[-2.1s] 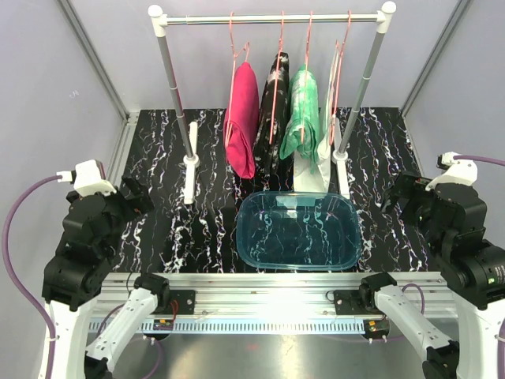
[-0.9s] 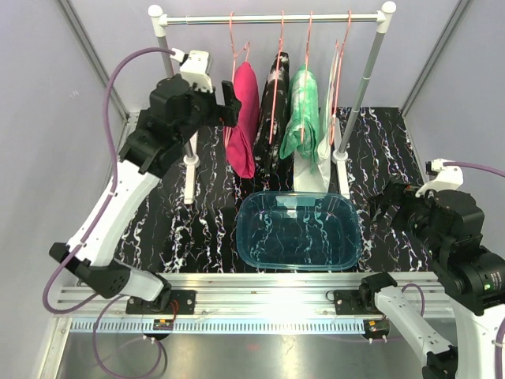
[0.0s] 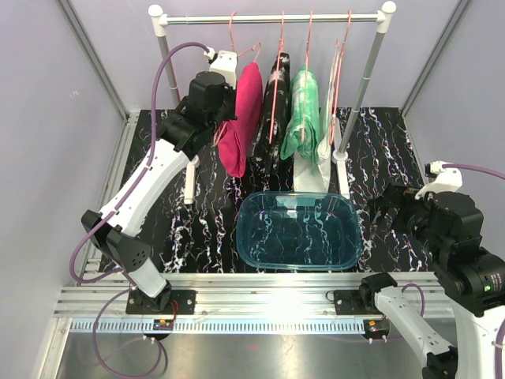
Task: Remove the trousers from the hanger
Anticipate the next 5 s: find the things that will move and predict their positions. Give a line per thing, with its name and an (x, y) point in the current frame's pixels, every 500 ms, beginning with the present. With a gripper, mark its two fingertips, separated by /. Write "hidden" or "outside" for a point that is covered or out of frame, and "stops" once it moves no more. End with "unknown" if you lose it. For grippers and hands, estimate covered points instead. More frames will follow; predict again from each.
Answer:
magenta trousers: (240, 121) (232, 125) (235, 113) (215, 110) (174, 142) (173, 176) (176, 178) (173, 175) (178, 176) (179, 170) (180, 168)
pink wire hanger: (235, 82) (227, 83) (223, 70) (195, 71) (146, 102) (143, 133) (150, 137) (143, 137) (148, 137) stops
robot's left gripper: (229, 99)/(229, 99) (223, 92)/(223, 92) (219, 82)/(219, 82) (192, 82)/(192, 82) (152, 120)/(152, 120) (153, 148)/(153, 147) (158, 151)/(158, 150) (155, 151)/(155, 151) (157, 150)/(157, 150) (161, 150)/(161, 149) (162, 152)/(162, 152)
robot's right gripper: (370, 201)/(403, 206) (371, 201)/(405, 205) (370, 199)/(404, 202) (338, 162)/(366, 153) (270, 162)/(284, 143) (191, 201)/(212, 171) (158, 195)/(181, 165) (160, 182)/(164, 177) (163, 188)/(169, 178) (163, 180)/(171, 167) (165, 167)/(165, 167)

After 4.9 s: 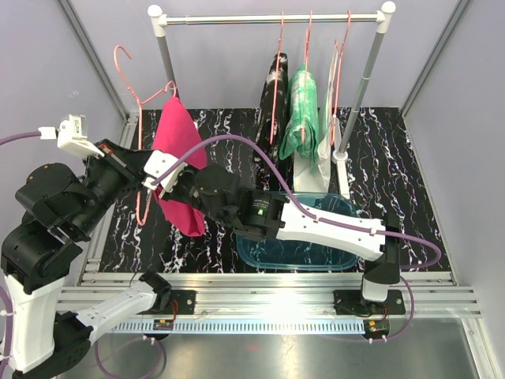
magenta trousers: (179, 167) (182, 171) (185, 159) (220, 149) (264, 180) (298, 195) (329, 210) (345, 223) (327, 228) (307, 228) (296, 227)
pink wire hanger: (150, 135) (151, 146) (148, 159) (145, 165) (136, 169) stops
robot's left gripper: (161, 150)/(161, 150) (158, 159)/(158, 159) (156, 173)/(157, 173) (152, 186)/(152, 186) (140, 189)/(140, 188) (137, 189)/(137, 189) (136, 188)/(136, 188) (138, 186)/(138, 185) stops
robot's right gripper: (164, 168)/(164, 168) (174, 155)/(174, 155) (182, 117)/(182, 117) (216, 88)/(216, 88) (269, 132)/(269, 132) (311, 172)/(311, 172) (348, 185)/(348, 185) (367, 193)/(367, 193) (331, 201)/(331, 201) (303, 206)/(303, 206) (269, 218)/(269, 218)

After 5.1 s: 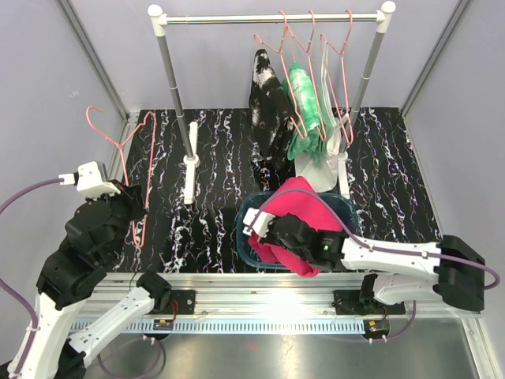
magenta trousers: (295, 227) (287, 227) (285, 228) (285, 227) (283, 227) (279, 226) (288, 226) (297, 227) stops
pink wire hanger: (133, 166) (133, 166) (133, 166) (133, 166) (133, 166) (129, 164) (129, 164) (128, 164) (126, 163) (132, 161) (152, 153)
robot's left gripper: (139, 185)/(139, 185) (139, 185)/(139, 185) (138, 185)/(139, 185) (138, 185)/(138, 185) (138, 185)/(139, 185) (135, 184)/(135, 184) (135, 184)/(135, 184) (135, 184)/(135, 184) (132, 183)/(133, 183) (136, 182)/(136, 182) (153, 174)/(153, 174)
robot's right gripper: (266, 221)/(266, 221) (254, 231)/(254, 231) (257, 234)/(269, 208) (295, 221)/(320, 226) (292, 236)/(315, 243) (295, 232)/(301, 232) (307, 224)/(313, 222) (312, 222)/(322, 216) (292, 203)/(320, 197) (284, 242)/(310, 241) (280, 206)/(309, 206)

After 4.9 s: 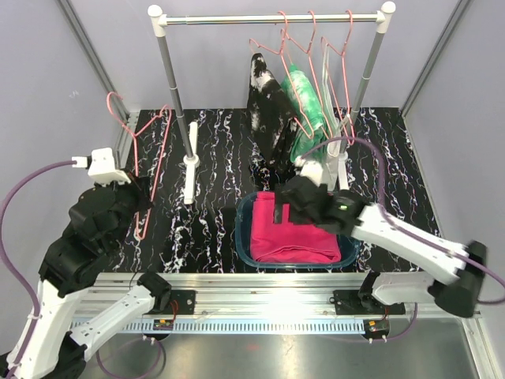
pink wire hanger: (147, 157) (185, 124) (200, 80) (201, 77) stops
black and white trousers: (271, 114) (271, 114) (271, 114) (271, 114) (271, 114) (271, 114) (271, 114) (271, 114) (269, 114) (263, 114) (251, 112)
pink wire hanger: (283, 78) (283, 78) (283, 78) (283, 78) (283, 78) (283, 78) (283, 78) (282, 78) (274, 79) (265, 77) (245, 73)
green tie-dye trousers: (305, 114) (305, 114) (305, 114) (305, 114) (305, 114) (305, 114) (305, 114) (305, 115) (301, 117) (299, 118) (294, 115)
robot's left gripper: (148, 176)/(149, 176) (185, 143)/(185, 143) (201, 93)/(201, 93) (201, 95)/(203, 95) (181, 103)/(214, 101) (207, 104)/(240, 108) (263, 102)/(299, 103) (273, 99)/(292, 101) (261, 87)/(265, 87) (262, 88)/(262, 88) (246, 79)/(247, 79)
robot's right gripper: (277, 214)/(306, 213) (318, 202)/(344, 200) (311, 209)/(339, 204) (305, 214)/(332, 207) (323, 208)/(352, 205) (333, 199)/(362, 199) (326, 193)/(354, 194) (313, 196)/(341, 196) (306, 198)/(333, 196) (303, 200)/(330, 195) (302, 198)/(329, 187)

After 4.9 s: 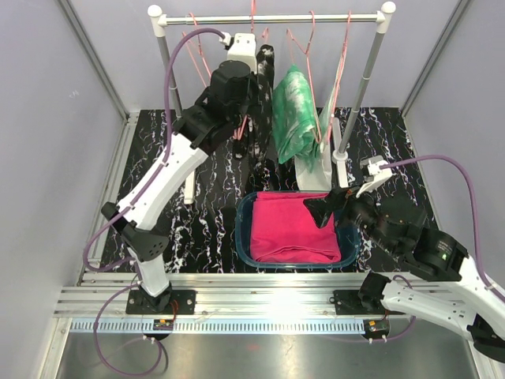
black and white trousers: (256, 108) (238, 121) (221, 138) (214, 147) (212, 147) (213, 146) (216, 143) stops
pink wire hanger: (252, 69) (227, 82) (208, 100) (201, 112) (198, 113) (198, 112) (200, 114) (201, 117) (201, 118) (200, 119) (198, 125)
robot's left gripper: (250, 82)/(250, 82) (232, 85)/(233, 85) (213, 112)/(214, 112) (212, 123)/(212, 123) (211, 121)/(212, 121) (211, 120)/(211, 120) (212, 120)/(213, 120) (213, 125)/(213, 125) (213, 126)/(213, 126) (215, 127)/(215, 127) (207, 136)/(207, 136)
robot's right gripper: (305, 199)/(331, 190) (277, 182)/(304, 161) (228, 182)/(250, 157) (214, 178)/(237, 154) (213, 181)/(235, 156) (208, 182)/(229, 155) (214, 167)/(238, 143) (216, 166)/(239, 143) (207, 161)/(229, 136) (212, 145)/(213, 144) (221, 137)/(221, 137)

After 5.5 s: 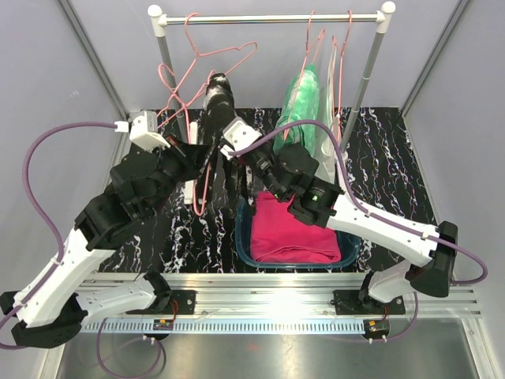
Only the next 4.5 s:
black and white trousers: (225, 142) (249, 138) (285, 148) (314, 186) (344, 208) (356, 209) (336, 216) (315, 222) (303, 226) (301, 230)
pink wire hanger: (196, 135) (194, 144) (193, 147) (190, 145) (188, 144) (192, 144) (186, 144) (182, 145) stops
robot's left gripper: (206, 146)/(206, 146) (202, 162)/(202, 162) (200, 168)/(200, 168) (191, 167)/(191, 167) (191, 167)/(192, 167) (195, 166)/(195, 166) (189, 167)/(189, 167) (186, 168)/(186, 168) stops
robot's right gripper: (233, 120)/(234, 120) (256, 100)/(256, 100) (310, 103)/(310, 102) (329, 164)/(329, 164) (364, 175)/(364, 175) (374, 176)/(375, 175) (313, 199)/(314, 199) (274, 222)/(274, 222) (259, 242)/(259, 242) (258, 249)/(258, 249)

